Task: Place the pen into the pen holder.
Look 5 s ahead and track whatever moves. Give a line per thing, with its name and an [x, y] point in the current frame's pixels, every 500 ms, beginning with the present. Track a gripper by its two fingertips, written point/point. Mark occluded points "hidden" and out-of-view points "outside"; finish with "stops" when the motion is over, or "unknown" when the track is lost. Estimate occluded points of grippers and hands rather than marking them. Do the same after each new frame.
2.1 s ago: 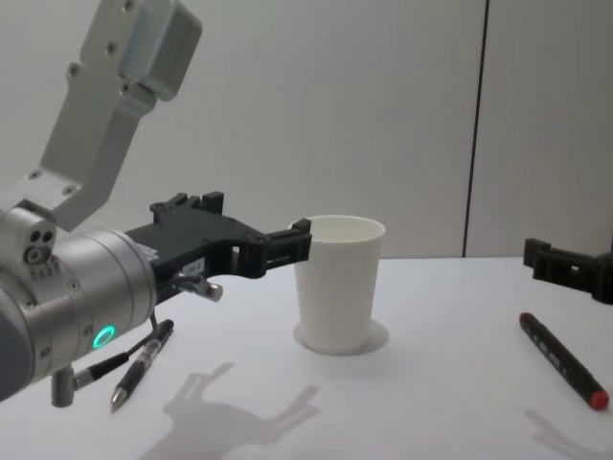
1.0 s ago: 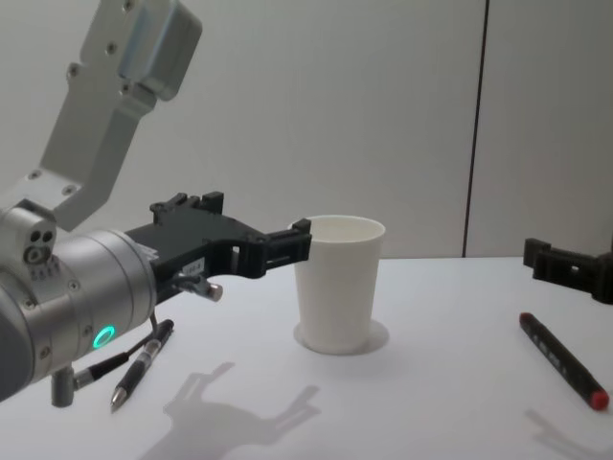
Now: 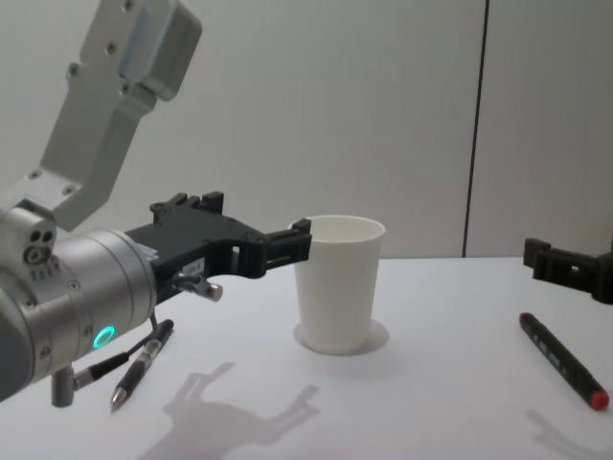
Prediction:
black marker with red ends: [563, 360] [563, 360] [563, 360] [563, 360] [563, 360] [562, 361] [560, 362] [557, 362] [551, 358] [526, 310] [488, 231]
right gripper: [532, 253]/[611, 241] [531, 252]/[611, 241] [530, 247]/[611, 240] [531, 262]/[611, 260] [519, 294]/[602, 295] [516, 319]/[587, 318] [523, 335]/[573, 333] [528, 349]/[559, 345] [529, 347]/[548, 344] [509, 304]/[523, 301] [475, 234]/[489, 229]

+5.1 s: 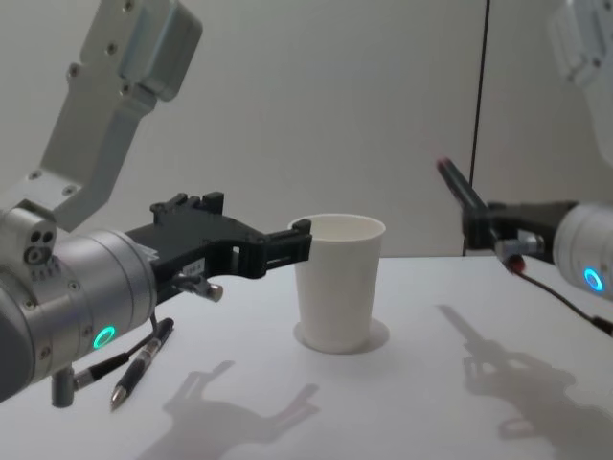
black marker with red ends: [481, 216] [397, 150] [355, 145] [324, 152] [333, 210] [338, 247] [339, 252] [340, 257] stops
white paper cup: [336, 284] [336, 284] [336, 284] [335, 283] [327, 282] stops
right gripper: [468, 219]/[483, 215] [391, 159]/[409, 151] [350, 153]/[369, 145] [316, 150]/[337, 139] [304, 161]/[341, 142] [300, 163]/[351, 137] [308, 151]/[371, 122] [317, 139]/[391, 106] [357, 144]/[443, 112] [419, 161]/[517, 134] [450, 170]/[553, 146]

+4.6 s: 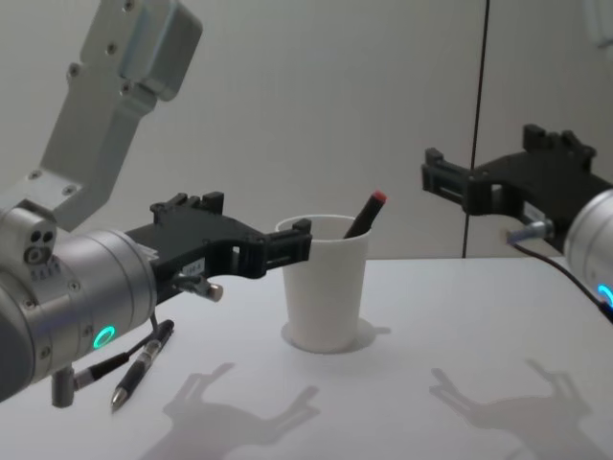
left gripper: [216, 205]/[304, 236] [211, 206]/[300, 236] [187, 215]/[275, 244] [153, 238]/[238, 268] [135, 271]/[217, 299] [124, 306]/[205, 326] [120, 327]/[196, 341] [120, 340]/[188, 351] [127, 345]/[179, 354] [137, 348]/[169, 355] [147, 351]/[159, 356]
right gripper: [431, 164]/[532, 138] [455, 171]/[559, 148] [468, 175]/[575, 153] [471, 176]/[579, 154] stops

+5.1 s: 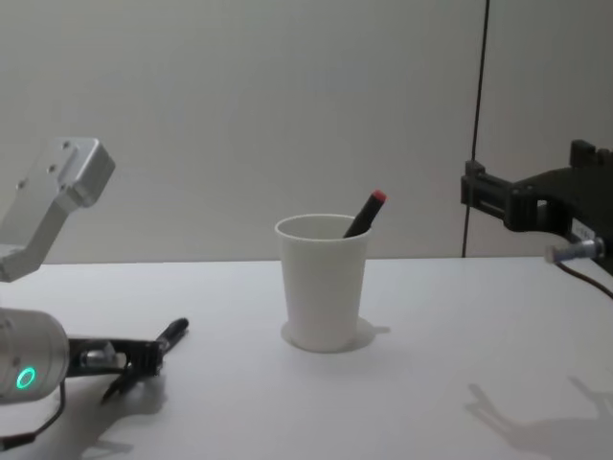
black ballpoint pen: [145, 360] [159, 281] [173, 203] [193, 134] [229, 98] [260, 105] [275, 110] [280, 114] [284, 118] stops
left gripper: [148, 352]/[157, 356] [162, 273]/[171, 277] [176, 194]/[185, 197] [194, 125]/[205, 128] [222, 88]/[238, 92] [250, 96]/[267, 103] [263, 103]/[281, 111] [268, 107]/[285, 117] [271, 111]/[288, 122] stops
right gripper: [472, 176]/[579, 154] [472, 176]/[579, 154] [472, 176]/[579, 154] [472, 176]/[579, 154] [472, 176]/[579, 154] [472, 176]/[579, 154] [448, 168]/[553, 146] [409, 155]/[509, 133] [373, 137]/[469, 118] [352, 101]/[444, 96] [330, 65]/[419, 74]

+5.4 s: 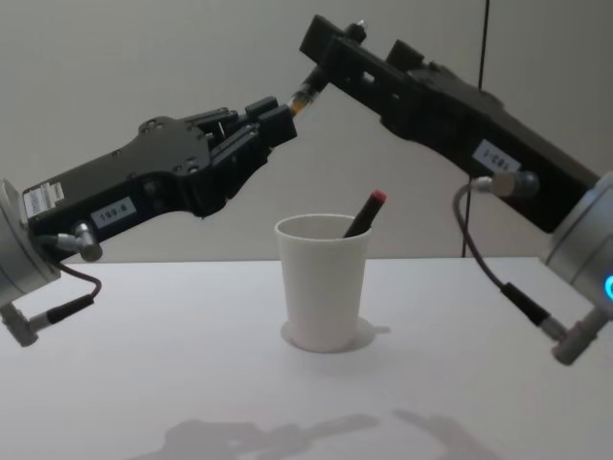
black ballpoint pen: [284, 118] [285, 116] [286, 115] [286, 114] [291, 109] [299, 104] [301, 102] [311, 96] [323, 86] [332, 91] [339, 99]
left gripper: [272, 112]/[289, 123] [272, 112]/[289, 123] [272, 112]/[289, 123] [272, 112]/[289, 123] [272, 110]/[293, 123] [269, 105]/[304, 127] [261, 101]/[315, 136] stops
right gripper: [313, 35]/[399, 57] [307, 44]/[373, 60] [300, 53]/[346, 63] [296, 60]/[324, 65] [303, 56]/[328, 60] [310, 51]/[335, 55] [312, 49]/[337, 53] [315, 45]/[341, 44] [318, 39]/[346, 35] [324, 48]/[350, 43] [329, 62]/[353, 55]

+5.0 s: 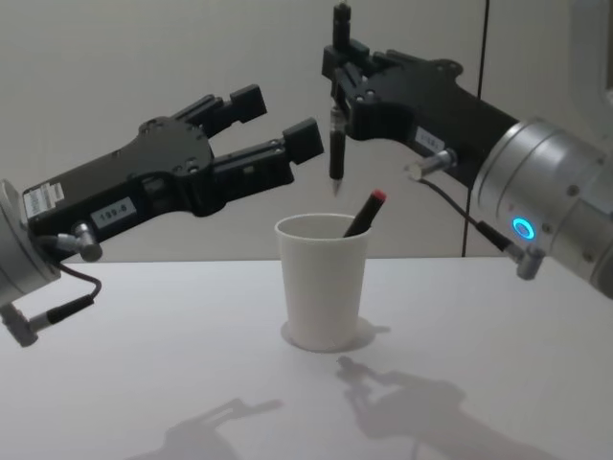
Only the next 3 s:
black ballpoint pen: [339, 99] [357, 118] [363, 132] [346, 209] [332, 271] stops
right gripper: [329, 62]/[353, 55] [349, 84]/[371, 77] [355, 99]/[377, 91] [338, 111]/[385, 96] [323, 123]/[394, 100] stops

